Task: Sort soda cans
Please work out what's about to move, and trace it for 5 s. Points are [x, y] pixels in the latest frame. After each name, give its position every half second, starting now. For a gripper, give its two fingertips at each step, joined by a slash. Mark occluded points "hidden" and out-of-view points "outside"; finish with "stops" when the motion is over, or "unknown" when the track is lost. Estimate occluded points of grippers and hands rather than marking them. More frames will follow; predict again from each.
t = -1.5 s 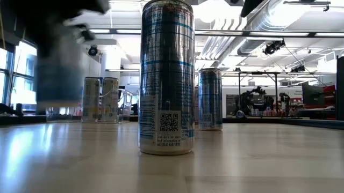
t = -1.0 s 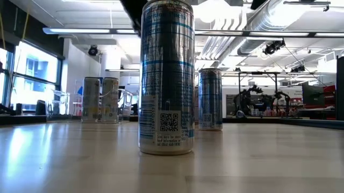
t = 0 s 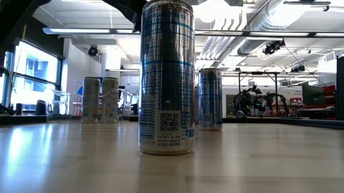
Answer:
robot's left gripper: [170, 84]/[173, 84] [173, 88]/[177, 89] [171, 84]/[176, 84] [156, 57]/[162, 50] [139, 50]/[149, 31] [141, 36]/[149, 13] [144, 36]/[151, 13] [145, 35]/[151, 10] [145, 35]/[151, 10] [145, 38]/[152, 15] [146, 38]/[152, 16]
robot's right gripper: outside outside outside outside outside/[241, 9] outside/[253, 20] outside outside outside outside outside

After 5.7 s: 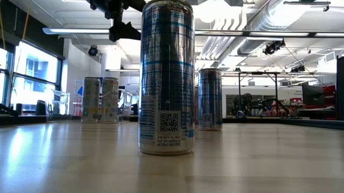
white and yellow can: hidden hidden [180, 0] [161, 4] [150, 8] [141, 4] [125, 13] [107, 39] [104, 61] [115, 68] [121, 53]
robot's left gripper: [146, 38]/[152, 15] [141, 23]/[142, 0] outside outside [158, 12]/outside [158, 10]/outside [140, 14]/outside [110, 45]/[119, 35] [105, 67]/[116, 61] [117, 72]/[127, 65] [126, 60]/[134, 51]
robot's right gripper: outside [324, 8]/[324, 25] outside outside outside outside outside outside/[194, 0] outside outside outside

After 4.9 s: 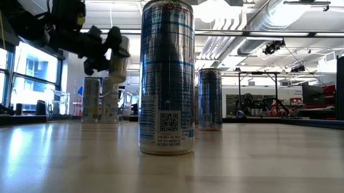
white and yellow can: [119, 59] [126, 27] [132, 5] [137, 0] [138, 0] [147, 1] [160, 3] [174, 5] [170, 8] [154, 11] [129, 31]
robot's left gripper: [121, 66]/[129, 57] [136, 35]/[143, 24] [141, 3]/outside outside outside outside [148, 5]/outside [157, 5]/outside outside [157, 1]/outside [132, 18]/[135, 7]
robot's right gripper: outside outside/[151, 2] outside/[152, 4] outside/[154, 5] outside outside [190, 5]/[193, 15] [185, 4]/[188, 15] [185, 6]/[188, 17] [187, 5]/[191, 18] [226, 10]/[232, 17]

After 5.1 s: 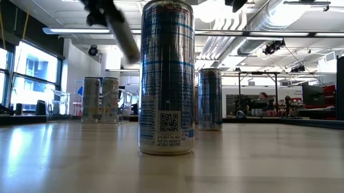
white and yellow can: [123, 35] [119, 56] [116, 78] [112, 99] stops
robot's left gripper: [123, 26]/[126, 18] [103, 56]/[110, 51] [106, 83]/[114, 81] [104, 90]/[115, 88] [112, 74]/[124, 69] [116, 57]/[128, 51] [142, 21]/[149, 0] [152, 16]/outside [154, 18]/outside stops
robot's right gripper: [227, 9]/[234, 15] [232, 22]/[239, 28] [230, 20]/[239, 29] [230, 18]/[239, 28] [229, 13]/[238, 25] [225, 7]/[234, 20] [240, 0]/[247, 13] [278, 1]/[282, 31] outside outside [276, 80]/[276, 80]

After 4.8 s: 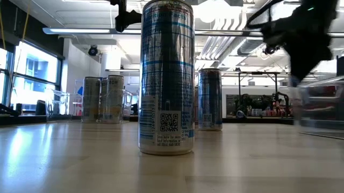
clear plastic bin: [331, 106] [317, 107] [316, 107] [315, 107] [312, 106] [309, 105] [305, 105] [299, 105] [294, 106] [292, 106] [291, 106]
robot's left gripper: [155, 18]/outside [154, 19]/outside [154, 20]/outside [155, 20]/outside [156, 16]/outside [156, 15]/outside [157, 14]/outside [157, 14]/outside [157, 14]/outside [156, 3]/outside outside
robot's right gripper: [294, 87]/[294, 87] [289, 50]/[289, 50] outside outside [326, 103]/[326, 103] outside outside [342, 93]/[342, 93] [323, 96]/[323, 96] [289, 89]/[289, 89] [226, 43]/[227, 44]

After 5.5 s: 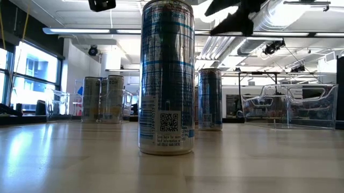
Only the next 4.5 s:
blue and silver can: [210, 100] [211, 100] [212, 99] [218, 98] [241, 94] [263, 90] [261, 100] [261, 104] stops
robot's left gripper: outside outside outside outside outside outside outside outside outside [145, 1]/outside
robot's right gripper: [205, 16]/[210, 32] [189, 58]/[200, 67] [199, 75]/[211, 81] [207, 88]/[216, 90] [244, 41]/[253, 41] [254, 81]/[266, 80] [251, 96]/[263, 95] [246, 92]/[266, 93] [243, 61]/[261, 69] [186, 22]/[197, 52]

